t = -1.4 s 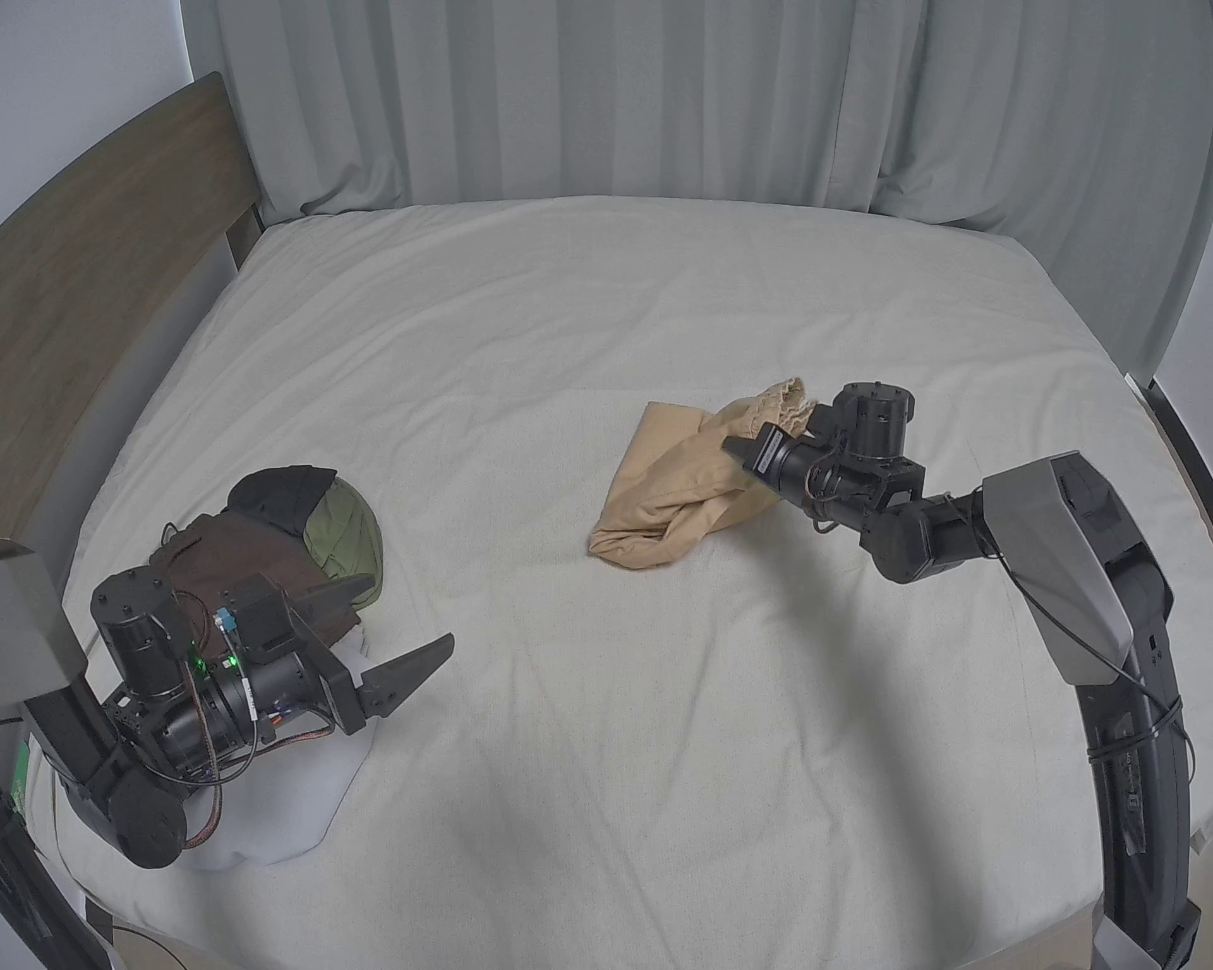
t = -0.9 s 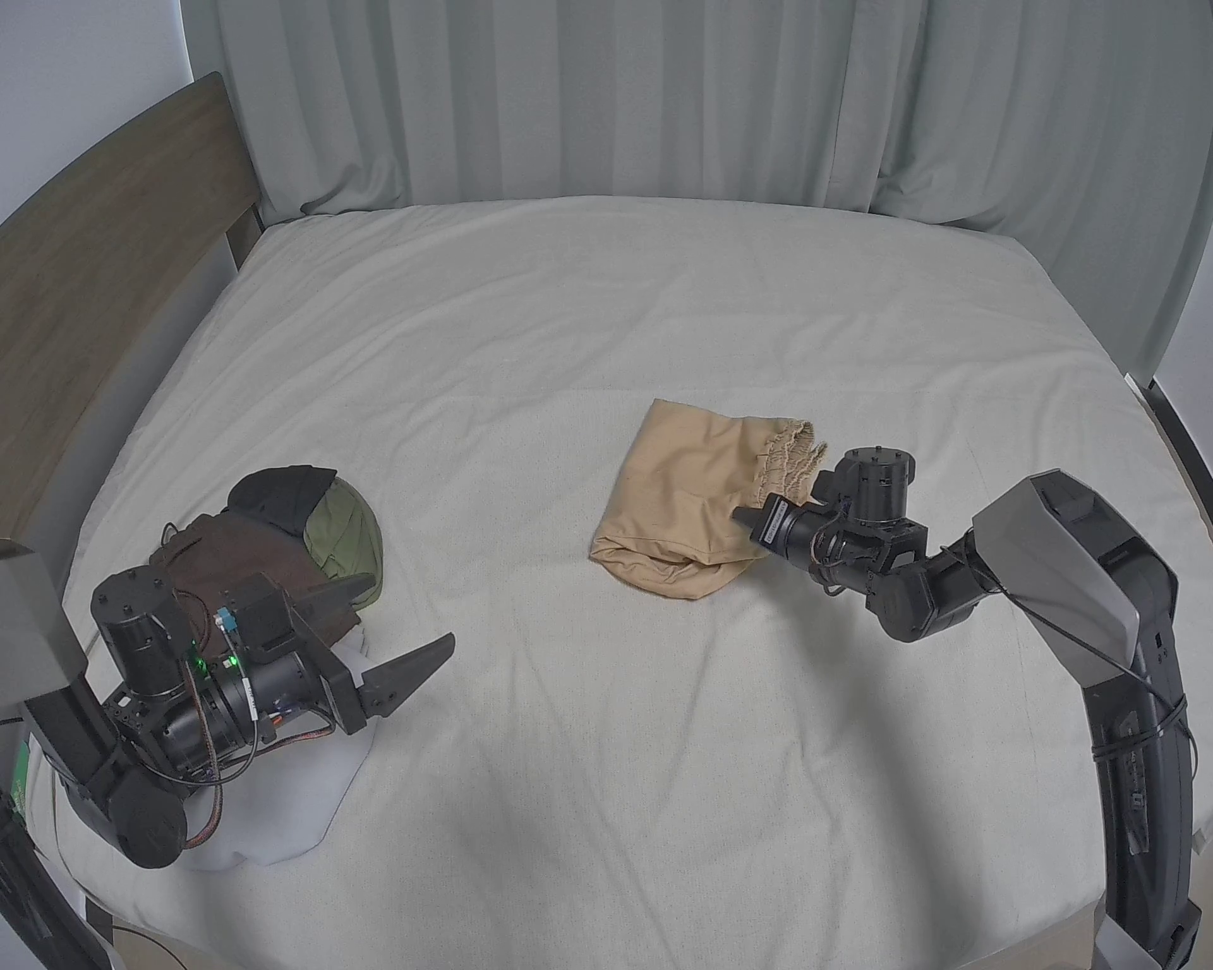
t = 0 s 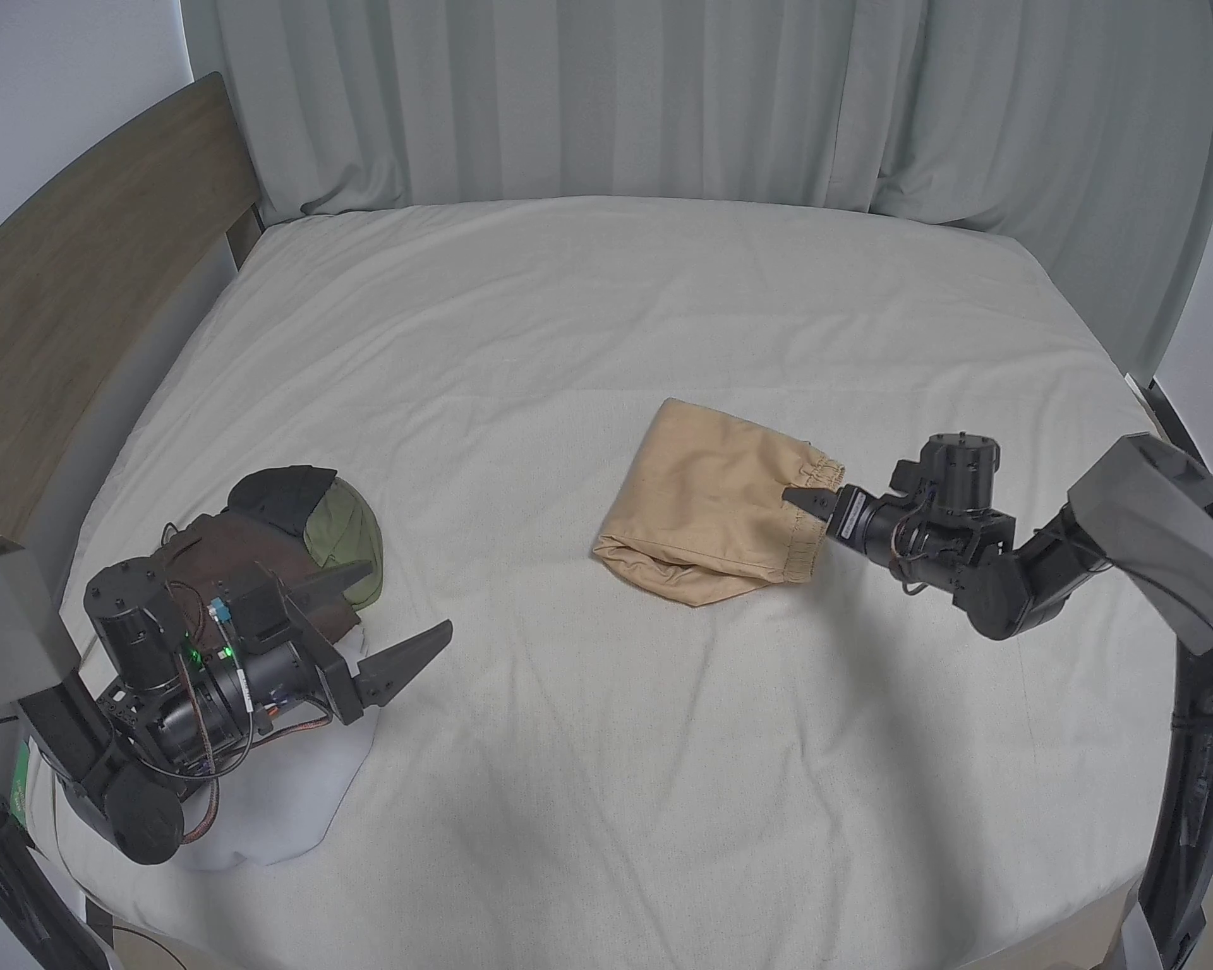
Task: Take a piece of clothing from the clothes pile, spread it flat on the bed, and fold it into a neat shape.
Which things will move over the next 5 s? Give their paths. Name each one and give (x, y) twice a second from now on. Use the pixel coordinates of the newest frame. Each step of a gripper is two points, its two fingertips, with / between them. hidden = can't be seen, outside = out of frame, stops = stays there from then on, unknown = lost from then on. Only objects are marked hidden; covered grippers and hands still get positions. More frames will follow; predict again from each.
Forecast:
robot's left gripper: (372, 570)/(448, 630) (368, 555)/(444, 616) (368, 556)/(444, 616) (369, 547)/(446, 612) (370, 507)/(454, 592) (320, 483)/(409, 596) (198, 517)/(277, 631) (123, 557)/(198, 644) (79, 674)/(154, 783) (102, 795)/(189, 893) (72, 808)/(160, 872)
robot's right gripper: (788, 490)/(845, 521) (775, 463)/(834, 495) (743, 515)/(801, 541) (761, 450)/(821, 479) (853, 303)/(925, 325) (1072, 212)/(1126, 247) outside outside (1190, 828)/outside (1145, 810)/(1208, 763) (1141, 813)/(1206, 767)

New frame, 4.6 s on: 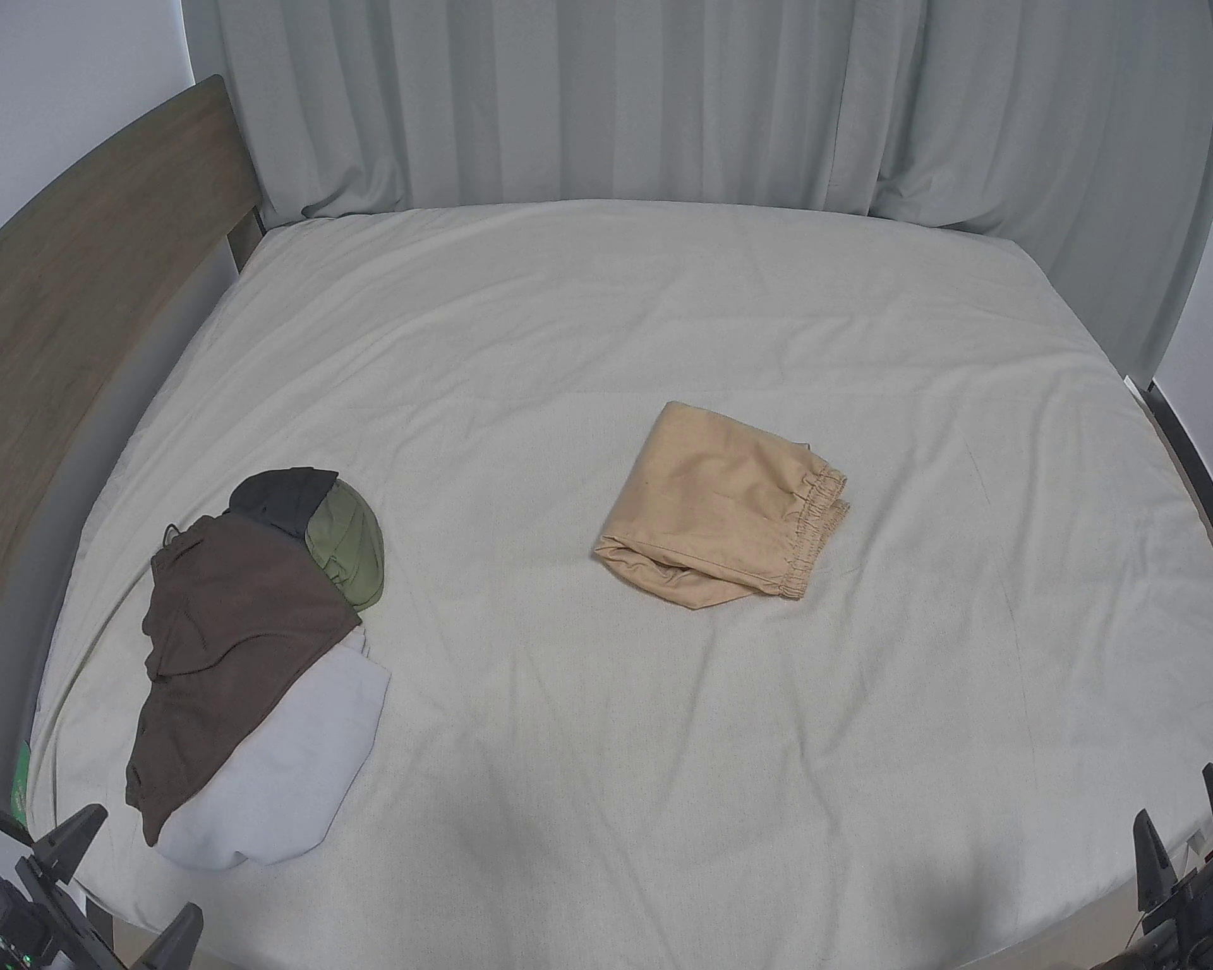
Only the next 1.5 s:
robot's left gripper: (105, 809)/(193, 903) (63, 806)/(153, 868) (57, 814)/(143, 863) (57, 813)/(143, 863)

